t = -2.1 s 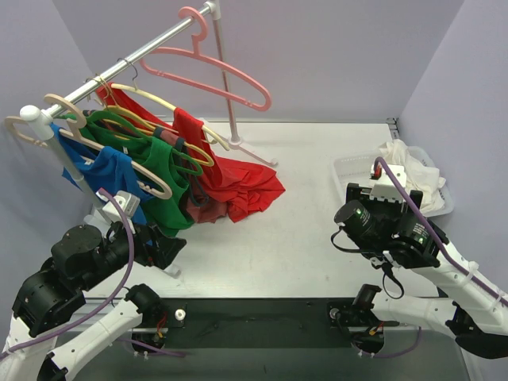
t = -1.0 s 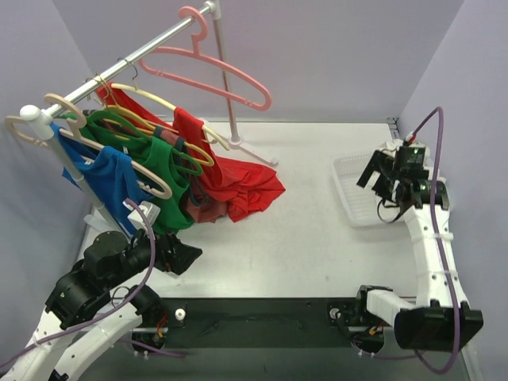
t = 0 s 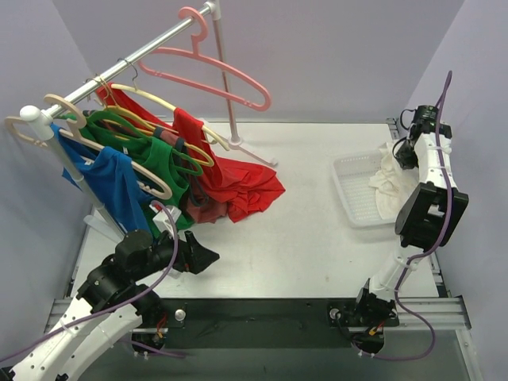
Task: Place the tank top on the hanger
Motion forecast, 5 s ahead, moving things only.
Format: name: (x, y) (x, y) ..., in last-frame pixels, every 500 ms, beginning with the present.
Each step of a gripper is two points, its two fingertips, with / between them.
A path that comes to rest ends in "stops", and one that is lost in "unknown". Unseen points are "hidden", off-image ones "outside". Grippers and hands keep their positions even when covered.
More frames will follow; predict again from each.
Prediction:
white tank top: (405, 181) (392, 172) (360, 166) (302, 174) (265, 205) (291, 217) (300, 224) (304, 224) (305, 223) (297, 223) (276, 227)
robot's left gripper: (201, 248)/(219, 254) (196, 243)/(212, 249) (194, 242)/(211, 249) (193, 243)/(210, 249) (193, 245)/(210, 251) (194, 249)/(212, 255) (203, 260)/(224, 267) (212, 252)/(234, 261) (220, 243)/(224, 244) (218, 238)/(218, 238) (192, 218)/(192, 218)
robot's right gripper: (404, 169)/(404, 169) (373, 121)/(373, 121) (331, 97)/(331, 97) (279, 72)/(279, 72) (283, 78)/(283, 78) (367, 99)/(367, 99) (310, 175)/(334, 165) (281, 249)/(296, 244) (266, 255)/(270, 255) (298, 228)/(298, 228) (350, 183)/(350, 183)

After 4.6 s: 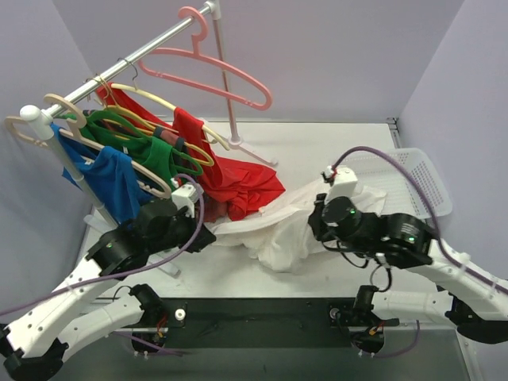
white tank top: (295, 223) (269, 229) (266, 234) (277, 240) (282, 244) stops
robot's left gripper: (215, 237)/(215, 237) (183, 213)/(183, 213) (171, 212)/(171, 212) (250, 222)/(250, 222) (300, 214)/(309, 218) (267, 207)/(284, 221) (202, 268)/(219, 276) (195, 288)/(214, 293) (195, 292)/(215, 296) (196, 291)/(216, 296) (206, 287)/(220, 292)
robot's right gripper: (310, 217)/(310, 217) (353, 178)/(353, 178) (315, 168)/(315, 168) (351, 226)/(352, 226) (329, 226)/(347, 224) (312, 254)/(324, 240) (300, 242)/(307, 229) (299, 236)/(304, 226) (300, 229)/(300, 228) (304, 222)/(304, 222) (306, 222)/(306, 222)

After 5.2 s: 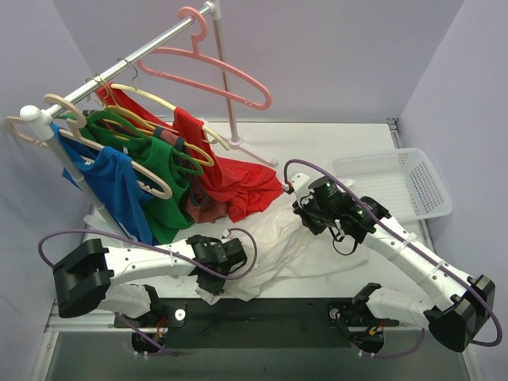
white tank top: (287, 244) (291, 242) (277, 209) (281, 246) (284, 257) stops
robot's left gripper: (212, 291)/(217, 293) (231, 245)/(231, 245) (196, 158)/(196, 158) (249, 226)/(249, 226) (232, 246)/(248, 250) (215, 252)/(236, 263) (198, 256)/(219, 263) (198, 259)/(219, 266) (196, 259)/(217, 264) (195, 258)/(215, 263) (190, 255)/(209, 259)
robot's right gripper: (306, 221)/(306, 221) (322, 195)/(322, 195) (388, 127)/(388, 127) (357, 193)/(357, 193) (335, 232)/(345, 229) (293, 173)/(317, 162) (268, 106)/(286, 108) (256, 87)/(269, 87) (246, 106)/(250, 105) (246, 105)/(247, 105) (248, 98)/(249, 98)

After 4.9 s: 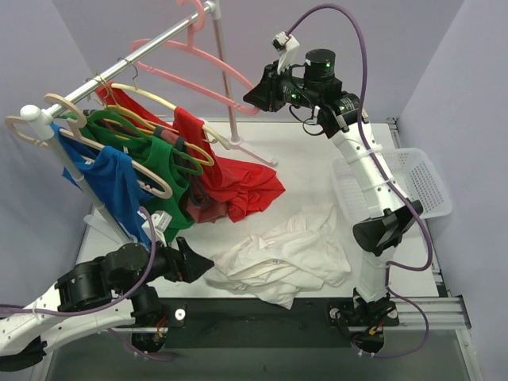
pink plastic hanger: (194, 64) (211, 79) (272, 155) (302, 224) (293, 253) (283, 264) (275, 265) (277, 271) (282, 275) (286, 274) (294, 270)
robot's left gripper: (194, 257)/(213, 261) (192, 254)/(211, 259) (202, 240)/(222, 259) (226, 232)/(239, 261) (236, 229)/(241, 259) (239, 239)/(236, 268) (239, 248)/(237, 267) (235, 261)/(235, 264) (251, 276)/(251, 278) (249, 276)/(250, 278) (245, 270)/(247, 284)
robot's right gripper: (246, 97)/(247, 96) (265, 110)/(266, 109) (325, 186)/(326, 185) (358, 256)/(359, 255) (352, 273)/(352, 271) (345, 279)/(346, 278) (340, 278)/(340, 277) (330, 276)/(338, 258) (295, 265)/(298, 242) (283, 282)/(283, 262) (281, 271)/(281, 269)

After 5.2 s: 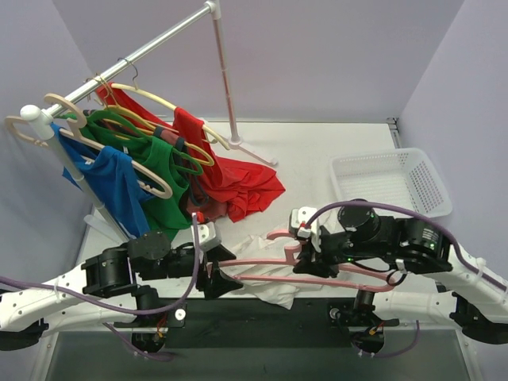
pink plastic hanger: (299, 268) (330, 272) (333, 275) (336, 280) (328, 281) (316, 277) (301, 275) (289, 267) (276, 276) (268, 276) (256, 262)
robot's left gripper: (236, 257)/(243, 284) (212, 269)/(228, 281) (217, 275)/(236, 281) (230, 272)/(230, 272) (233, 263)/(233, 263) (233, 263)/(233, 263) (238, 257)/(238, 257) (236, 240)/(252, 252) (216, 244)/(220, 279) (237, 261)/(236, 283) (228, 269)/(229, 271)
robot's right gripper: (293, 265)/(293, 264) (323, 267)/(324, 266) (324, 267)/(324, 266) (328, 272)/(328, 271) (320, 273)/(321, 272) (308, 264)/(309, 263) (292, 272)/(292, 270) (278, 261)/(279, 260) (271, 273)/(271, 272) (269, 275)/(269, 274) (274, 263)/(283, 240)

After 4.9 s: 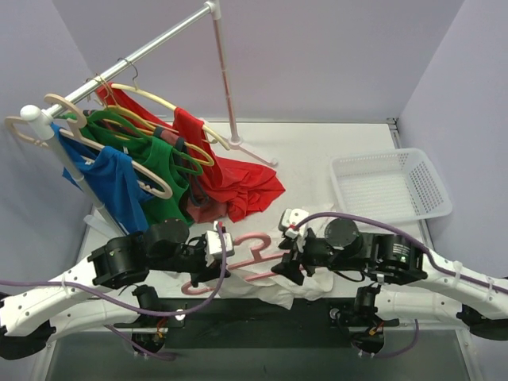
pink plastic hanger: (257, 266) (246, 237) (244, 224) (242, 219) (241, 217) (241, 220) (242, 222) (243, 223) (257, 235) (262, 238) (254, 235)
robot's left gripper: (230, 270)/(231, 272) (222, 254)/(224, 255) (223, 243)/(225, 245) (222, 240)/(224, 241) (221, 238)/(223, 239) (220, 240)/(222, 241) (221, 242)/(223, 243) (219, 243)/(221, 244) (227, 259)/(228, 261) (228, 250)/(229, 253) (220, 241)/(221, 244)
robot's right gripper: (272, 265)/(278, 247) (297, 248)/(318, 231) (280, 287)/(301, 264) (298, 285)/(306, 277) (305, 276)/(308, 274) (306, 270)/(306, 270) (293, 276)/(300, 269) (303, 257)/(303, 257) (348, 204)/(348, 204) (356, 200)/(356, 200) (350, 202)/(350, 202)

